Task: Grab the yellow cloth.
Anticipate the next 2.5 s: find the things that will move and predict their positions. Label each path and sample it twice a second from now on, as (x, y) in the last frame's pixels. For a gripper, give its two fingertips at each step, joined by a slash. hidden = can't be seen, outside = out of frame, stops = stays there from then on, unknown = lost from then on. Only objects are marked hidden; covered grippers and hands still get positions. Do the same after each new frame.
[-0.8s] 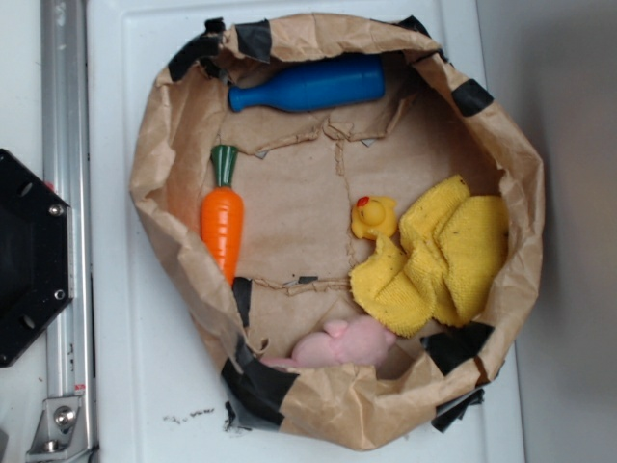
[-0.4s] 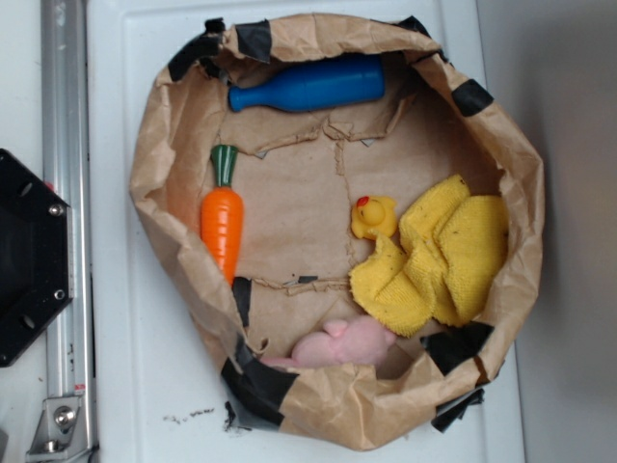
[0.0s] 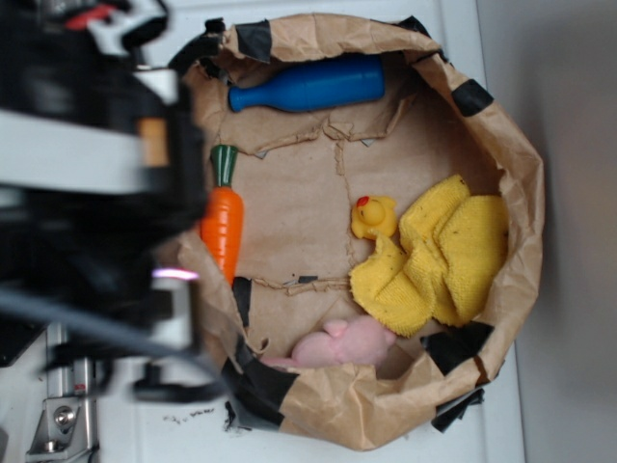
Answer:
yellow cloth: (434, 258) (434, 258) (434, 258) (438, 258) (449, 252) (451, 235)
black robot gripper: (164, 135)/(164, 256) (369, 151)/(357, 272) (432, 183)/(405, 288) (443, 225)/(424, 272) (446, 231)/(438, 253) (447, 207)/(439, 231)

